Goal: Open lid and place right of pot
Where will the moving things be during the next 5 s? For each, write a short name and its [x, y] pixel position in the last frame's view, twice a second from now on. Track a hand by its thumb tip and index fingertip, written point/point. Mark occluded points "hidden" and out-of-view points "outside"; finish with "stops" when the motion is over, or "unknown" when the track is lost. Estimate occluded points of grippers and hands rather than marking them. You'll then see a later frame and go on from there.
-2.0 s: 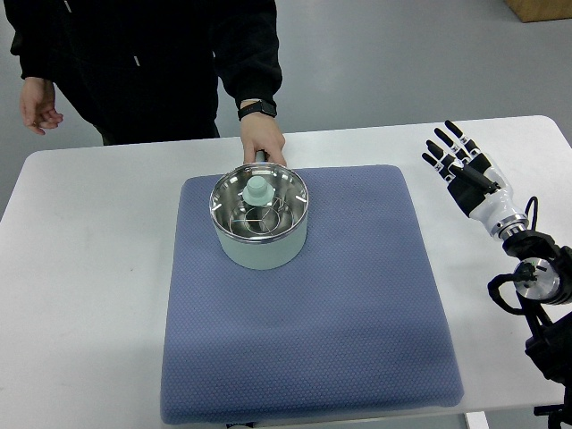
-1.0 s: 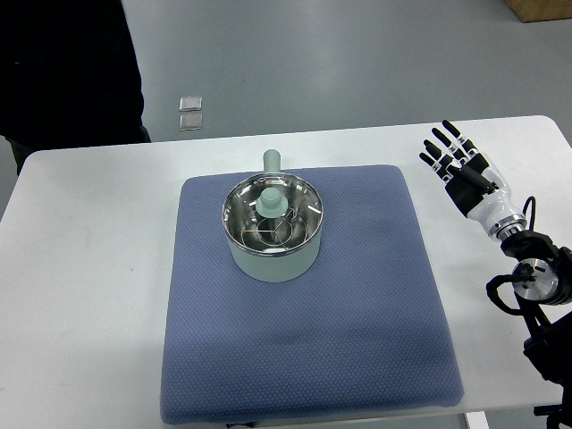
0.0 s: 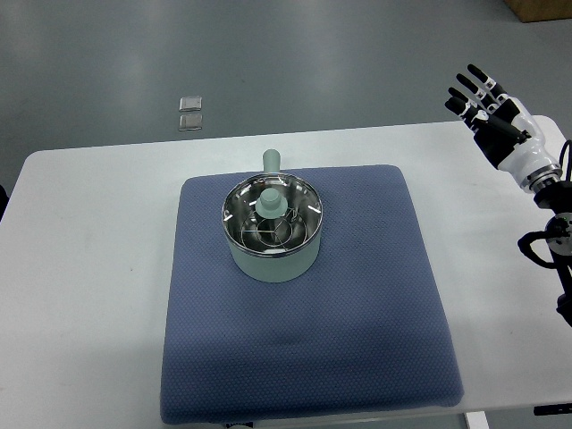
white and black robot hand: [475, 121]/[447, 105] [426, 89]/[423, 58] [360, 102]/[347, 47] [292, 161]/[227, 105] [285, 198]/[223, 158] [287, 207]/[240, 183] [285, 207]/[245, 188] [281, 206]/[244, 191] [276, 210]/[239, 195] [277, 208]/[243, 194] [279, 206]/[250, 195]

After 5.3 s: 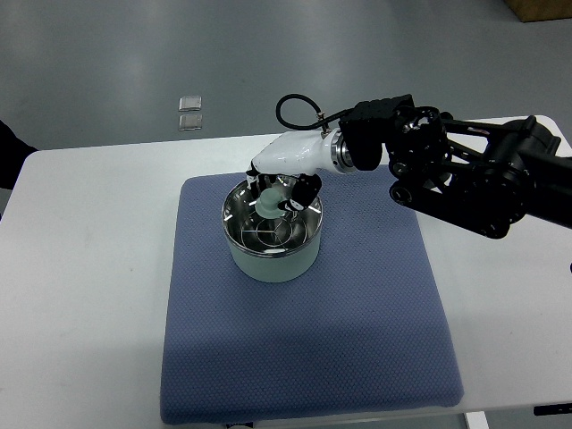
glass lid with green knob: [273, 214] [273, 214] [273, 214] [270, 215] [274, 211] [315, 188] [342, 213] [370, 238] [368, 245] stops
white and black robot hand: [280, 206]/[254, 196] [282, 204]/[255, 196] [281, 206]/[256, 198] [278, 205]/[253, 198] [282, 201]/[258, 195] [325, 176]/[299, 170] [352, 203]/[328, 196] [380, 230]/[357, 222] [394, 219]/[360, 190] [402, 129]/[410, 101] [415, 127]/[425, 124]

